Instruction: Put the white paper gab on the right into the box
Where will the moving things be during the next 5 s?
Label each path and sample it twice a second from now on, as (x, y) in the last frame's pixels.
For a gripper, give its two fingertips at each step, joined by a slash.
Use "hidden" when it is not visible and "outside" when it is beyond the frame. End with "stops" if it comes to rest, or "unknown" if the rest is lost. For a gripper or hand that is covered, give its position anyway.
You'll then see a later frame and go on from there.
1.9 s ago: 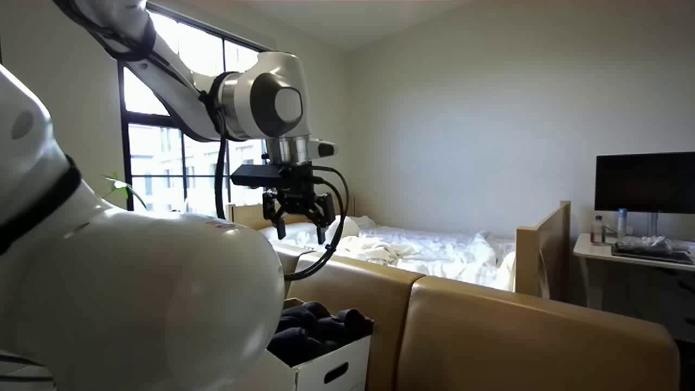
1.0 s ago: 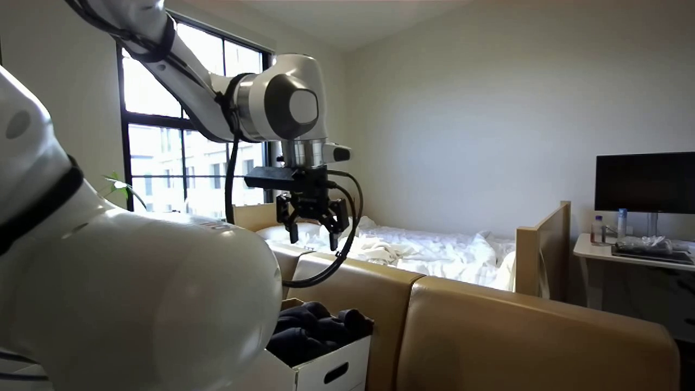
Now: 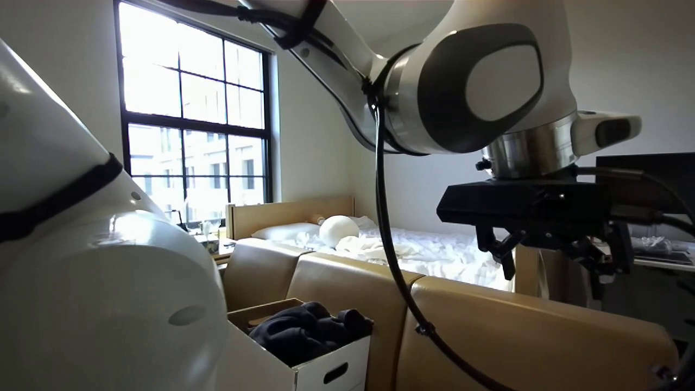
gripper: (593, 294)/(513, 277) (589, 288)/(511, 273) outside/(566, 363) outside outside outside outside outside outside outside outside

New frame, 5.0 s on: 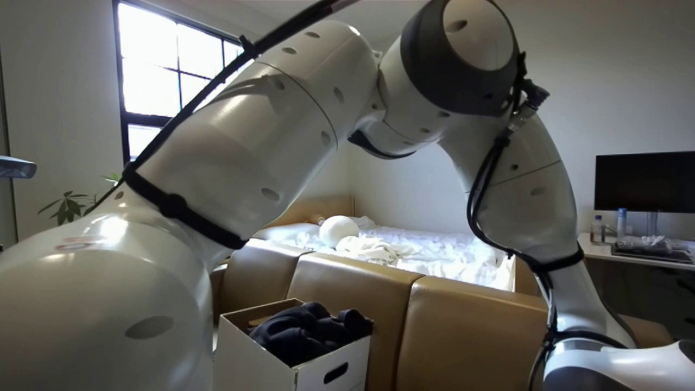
white paper bag: hidden hidden hidden hidden hidden hidden hidden (620, 386) (594, 349) (484, 291) (390, 260)
gripper: outside outside outside outside outside outside outside outside (607, 327)/(590, 327) (491, 257)/(481, 259) (391, 222)/(383, 223)

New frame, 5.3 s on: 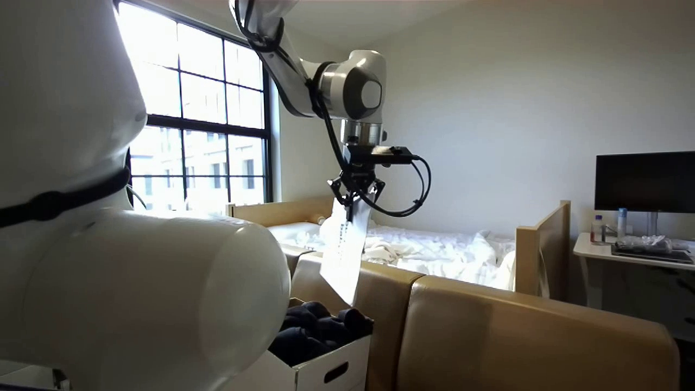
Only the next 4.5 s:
white paper bag: (344, 247) (321, 253) (311, 281) (301, 311) (293, 331) (284, 349) (284, 345) (291, 332) (293, 326) (293, 325)
gripper: (358, 220)/(350, 221) (335, 229)/(328, 228) (314, 265)/(307, 265) (314, 281)/(308, 281) (306, 305)/(299, 306) (288, 328)/(281, 330) (297, 324)/(281, 329) (310, 285)/(285, 296) (364, 246)/(339, 258) (469, 266)/(437, 285)

